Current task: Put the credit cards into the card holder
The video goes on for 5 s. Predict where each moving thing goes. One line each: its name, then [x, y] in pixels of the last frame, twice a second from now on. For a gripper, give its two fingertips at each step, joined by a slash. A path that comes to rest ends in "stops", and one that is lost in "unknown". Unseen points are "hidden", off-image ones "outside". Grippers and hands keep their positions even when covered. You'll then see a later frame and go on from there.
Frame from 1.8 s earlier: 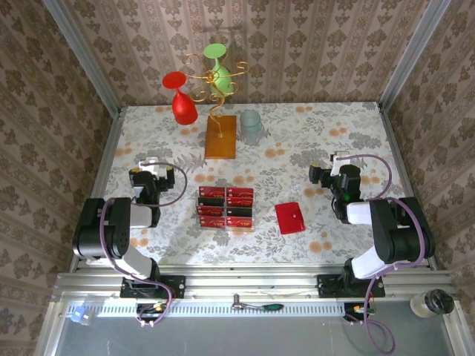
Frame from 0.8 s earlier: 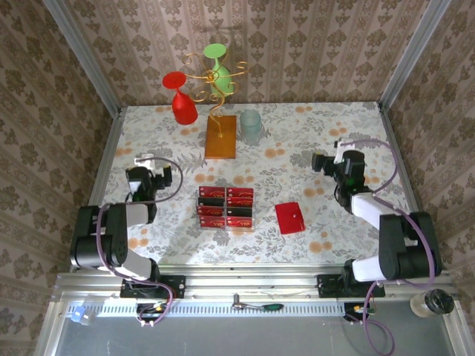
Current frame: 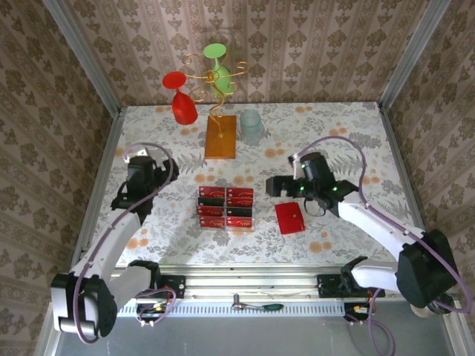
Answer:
clear rack of red and black cards: [226, 208] [229, 206] [232, 203] [235, 200] [249, 185] [263, 174] [271, 168] stops
robot's left gripper: [144, 174]/[169, 163] [154, 208]/[179, 197] [160, 210]/[185, 200] [171, 204]/[196, 196] [186, 188]/[211, 182] [203, 166]/[227, 162] [210, 159]/[234, 156] [201, 159]/[226, 155] [189, 172]/[215, 166] [198, 189]/[221, 182] [209, 191]/[233, 186]
robot's right gripper: [269, 184]/[291, 183] [254, 229]/[275, 217] [251, 226]/[272, 210] [258, 214]/[279, 199] [272, 195]/[294, 184] [277, 187]/[301, 179] [281, 183]/[305, 177] [278, 185]/[303, 181] [291, 207]/[312, 210] [295, 220]/[307, 225] [293, 222]/[303, 227]

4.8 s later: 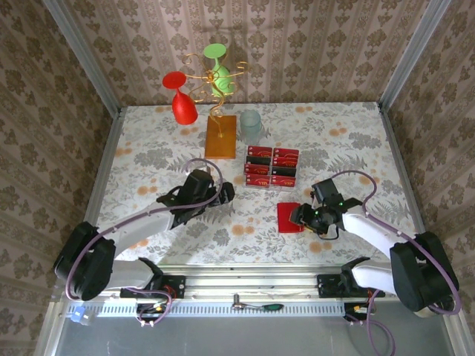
red card holder wallet: [290, 217] [289, 217] [282, 210] [266, 197] [241, 178] [233, 173] [231, 170] [228, 166] stops
robot's left gripper: [206, 194]/[229, 189] [210, 190]/[233, 185] [210, 188]/[233, 183] [212, 182]/[234, 176] [219, 170]/[236, 161] [225, 173]/[235, 159] [230, 168]/[234, 153] [229, 162]/[227, 146] [224, 157]/[222, 144] [223, 156]/[223, 147] [222, 156]/[222, 151]
robot's right gripper: [293, 219]/[304, 225] [295, 224]/[301, 227] [292, 220]/[292, 221] [276, 197]/[276, 197] [245, 176]/[245, 176] [239, 175]/[240, 175] [235, 171]/[235, 172] [231, 168]/[232, 168] [237, 169]/[238, 170] stops

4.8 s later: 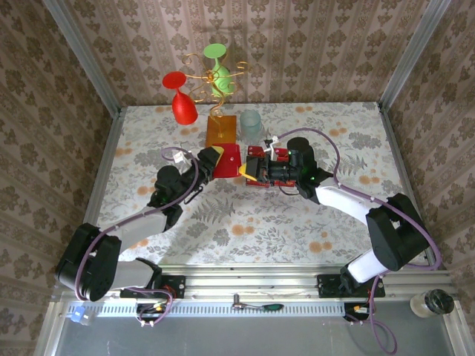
red card holder wallet: [226, 161] [227, 166] [227, 171] [227, 173] [226, 174] [227, 170] [231, 164] [232, 161] stops
robot's left gripper: [222, 156]/[222, 149] [222, 156]/[222, 154] [220, 161]/[221, 161] [224, 167]/[225, 166] [222, 167]/[224, 166] [225, 165]/[226, 164] [227, 158]/[228, 157] [229, 156]/[229, 155] [230, 155]/[231, 154] stops
robot's right gripper: [240, 170]/[240, 170] [241, 169]/[243, 172] [247, 172]/[259, 175] [231, 175]/[245, 173] [231, 173]/[244, 172] [267, 182]/[280, 182] [244, 175]/[257, 180] [243, 161]/[247, 165] [245, 161]/[247, 163] stops

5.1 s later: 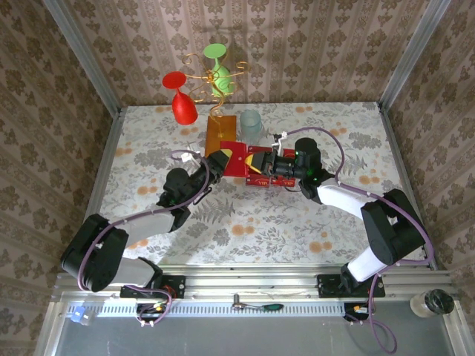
red card holder wallet: [234, 159] [236, 172] [238, 184] [240, 199] [243, 212] [246, 216] stops
robot's left gripper: [231, 154]/[231, 151] [227, 168]/[232, 160] [221, 178]/[230, 171] [218, 189]/[233, 187] [213, 209]/[230, 210] [210, 211]/[227, 213] [209, 210]/[226, 212] [209, 208]/[225, 210] [207, 210]/[223, 212] stops
robot's right gripper: [245, 161]/[245, 161] [248, 175]/[248, 176] [250, 182]/[250, 182] [254, 193]/[255, 193] [258, 204]/[259, 204] [263, 208]/[267, 212] [274, 207]/[279, 210] [261, 211]/[262, 211] [272, 215]/[272, 215] [260, 206]/[261, 206] [238, 213]/[238, 213]

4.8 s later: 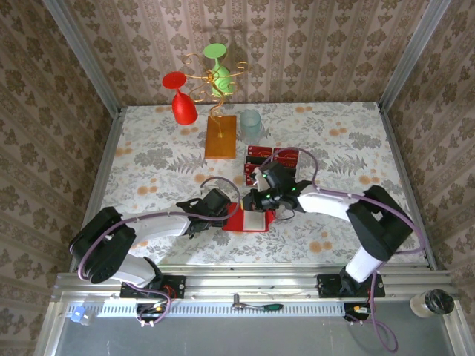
robot's left gripper: [205, 212]/[221, 213] [204, 210]/[221, 211] [208, 213]/[225, 214] [207, 215]/[224, 216] [207, 215]/[225, 215] [208, 215]/[225, 215] [208, 215]/[225, 216] [208, 215]/[225, 215] [207, 214]/[224, 214] [211, 204]/[229, 204] [231, 200]/[249, 201]
robot's right gripper: [242, 206]/[243, 206] [237, 215]/[237, 215] [235, 215]/[236, 215] [247, 200]/[248, 200] [241, 188]/[241, 188] [239, 191]/[240, 190] [247, 177]/[248, 177] [249, 179]/[254, 178] [251, 211]/[253, 211] [249, 210]/[249, 210] [276, 200]/[277, 200]

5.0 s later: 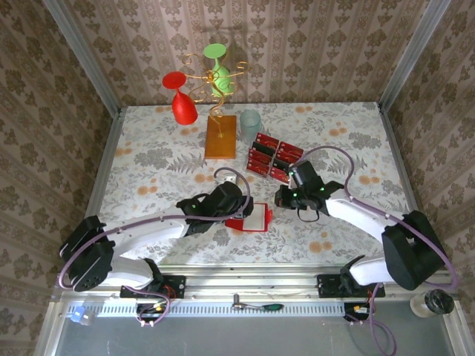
robot's left gripper: [231, 200]/[248, 201] [232, 209]/[249, 210] [228, 215]/[245, 216] [228, 216]/[246, 218] [228, 216]/[246, 218] [228, 216]/[248, 218] [228, 215]/[248, 218] [230, 213]/[250, 217] [230, 216]/[246, 219] stops
robot's right gripper: [275, 200]/[276, 200] [267, 207]/[268, 207] [257, 209]/[258, 209] [258, 210]/[258, 210] [259, 207]/[259, 207] [253, 207]/[254, 207] [252, 207]/[252, 207] [251, 207]/[252, 207] [250, 207]/[253, 208] [249, 201]/[259, 202] [248, 204]/[257, 206]

